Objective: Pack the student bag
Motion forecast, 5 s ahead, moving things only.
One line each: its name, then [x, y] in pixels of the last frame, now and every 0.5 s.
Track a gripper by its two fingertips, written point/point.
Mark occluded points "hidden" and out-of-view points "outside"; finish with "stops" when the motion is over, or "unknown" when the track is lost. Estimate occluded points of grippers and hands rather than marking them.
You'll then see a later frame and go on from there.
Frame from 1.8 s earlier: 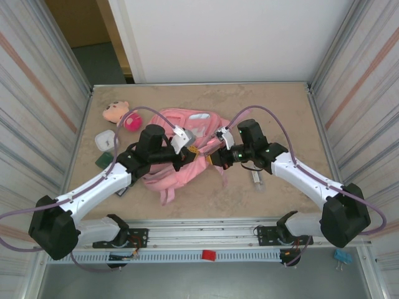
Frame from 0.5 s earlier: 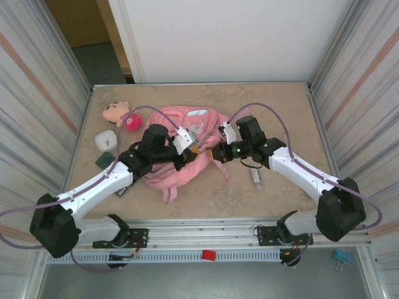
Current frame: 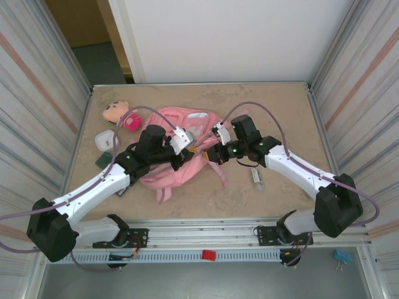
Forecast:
pink backpack: [180, 146] [177, 146] [176, 146] [177, 146] [177, 147] [183, 146] [195, 138] [200, 134] [196, 136] stops
robot's left gripper: [195, 147]/[195, 148] [194, 148]/[194, 149] [191, 150]/[192, 151] [192, 152]/[192, 153] [188, 151]/[189, 155] [178, 158]/[186, 164] [172, 149]/[182, 151] [175, 153]/[187, 157] [168, 155]/[184, 157] [183, 162]/[198, 164] [188, 156]/[198, 156]
robot's right gripper: [205, 156]/[205, 156] [201, 160]/[201, 160] [205, 154]/[209, 156] [201, 149]/[207, 155] [202, 147]/[202, 148] [207, 144]/[208, 145] [206, 147]/[206, 147] [206, 143]/[206, 143] [203, 147]/[204, 147] stops

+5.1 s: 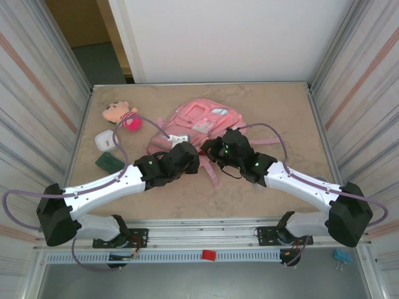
pink backpack: [196, 135] [197, 136] [201, 136] [198, 136] [197, 136] [197, 136] [198, 136] [199, 136] [202, 136] [205, 137] [206, 138]
robot's left gripper: [189, 156]/[195, 155] [193, 157]/[194, 157] [168, 163]/[171, 163] [195, 160]/[209, 161] [195, 157]/[202, 158] [200, 157]/[200, 157] [194, 156]/[205, 156] [190, 155]/[198, 154] [188, 156]/[189, 156] [185, 160]/[185, 160] [167, 156]/[183, 164]
robot's right gripper: [201, 147]/[201, 147] [202, 148]/[203, 148] [213, 143]/[213, 143] [206, 147]/[206, 147] [205, 148]/[205, 148] [205, 148]/[205, 148] [205, 148]/[205, 149] [206, 147]/[206, 147] [206, 147]/[206, 147] [214, 145]/[215, 145] [216, 135]/[216, 135]

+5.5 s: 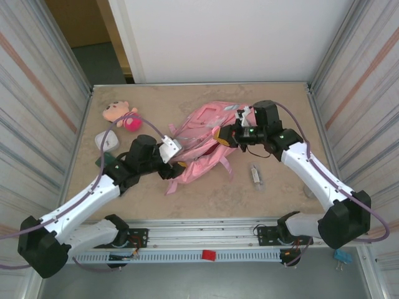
pink backpack: [207, 140] [208, 142] [206, 142] [203, 141] [202, 144] [201, 146] [200, 147] [201, 149] [202, 149] [201, 150] [198, 152]
robot's left gripper: [174, 149]/[184, 161] [193, 157]/[193, 157] [191, 151]/[191, 152] [195, 153]/[195, 153] [196, 154]/[196, 154] [196, 154]/[197, 154] [192, 152]/[192, 153] [183, 143]/[195, 154] [197, 157]/[201, 162] [198, 156]/[199, 156] [203, 158]/[203, 158]
robot's right gripper: [214, 137]/[214, 138] [214, 136]/[219, 140] [234, 142]/[246, 144] [207, 167]/[219, 173] [211, 169]/[211, 169] [214, 169]/[214, 170] [211, 169]/[211, 169] [215, 175]/[216, 175] [215, 173]/[216, 173] [229, 167]/[238, 168] [203, 169]/[214, 167]

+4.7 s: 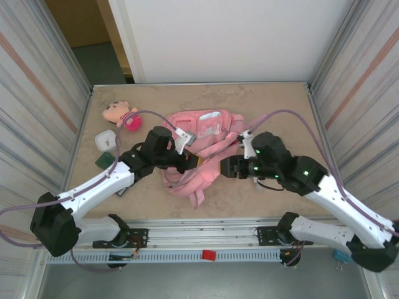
pink backpack: [200, 150] [197, 153] [196, 153] [191, 154] [191, 161] [191, 167] [191, 171] [191, 171] [191, 170] [187, 172] [185, 173]
robot's left gripper: [200, 156]/[200, 157] [204, 157]/[204, 157] [204, 158]/[204, 158] [202, 159]/[202, 159] [191, 164]/[191, 165] [190, 166]/[191, 168] [188, 160]/[194, 179] [194, 171]/[197, 194] [195, 178]/[195, 179] [181, 175]/[181, 176] [178, 175]/[179, 176]
robot's right gripper: [219, 166]/[229, 165] [205, 163]/[215, 162] [212, 161]/[217, 161] [212, 161]/[213, 161] [231, 156]/[231, 156] [232, 149]/[237, 149] [237, 153]/[248, 153] [233, 161]/[243, 158] [228, 162]/[238, 158] [217, 152]/[223, 149] [215, 164]/[220, 161]

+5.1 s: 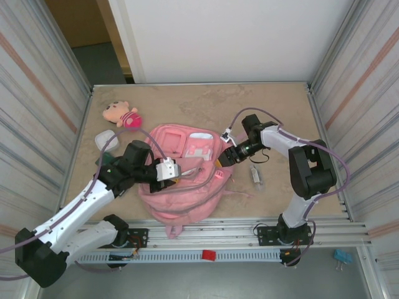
pink backpack: [185, 173] [185, 173] [188, 169] [189, 166] [194, 155] [196, 151] [197, 151] [197, 153] [193, 153] stops
robot's left gripper: [178, 174]/[178, 175] [178, 172]/[178, 173] [180, 170]/[180, 171] [185, 169]/[185, 170] [188, 154]/[188, 155] [194, 151]/[195, 151] [197, 148]/[197, 149] [196, 149]/[199, 155] [190, 166]/[200, 169] [192, 169]/[203, 168] [201, 167]/[201, 167]
robot's right gripper: [216, 165]/[221, 163] [217, 165]/[217, 165] [221, 156]/[221, 156] [222, 156]/[222, 155] [217, 160]/[218, 160] [206, 171]/[209, 170] [218, 151]/[227, 160] [214, 146]/[214, 146] [208, 148]/[208, 148] [205, 148]/[205, 148] [208, 146]/[209, 147]

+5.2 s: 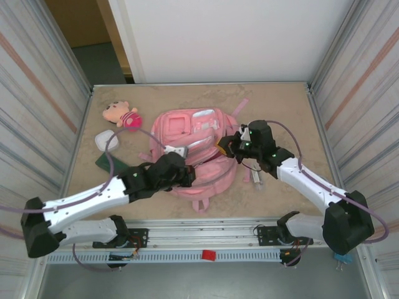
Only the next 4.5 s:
pink backpack: [194, 153] [200, 151] [199, 151] [199, 151] [206, 149] [213, 148] [213, 147] [213, 145] [210, 147] [209, 146]
robot's left gripper: [193, 169]/[193, 169] [184, 169]/[184, 169] [175, 165]/[182, 165] [170, 172]/[181, 172] [183, 168]/[183, 168] [171, 163]/[172, 163] [188, 167]/[198, 171] [196, 165]/[202, 168] [193, 159]/[202, 162] [184, 164]/[196, 167]
robot's right gripper: [216, 144]/[217, 145] [206, 140]/[210, 149] [205, 147]/[206, 148] [203, 144]/[204, 145] [206, 140]/[207, 142] [221, 132]/[222, 133] [218, 132]/[218, 133] [216, 130]/[217, 131] stops

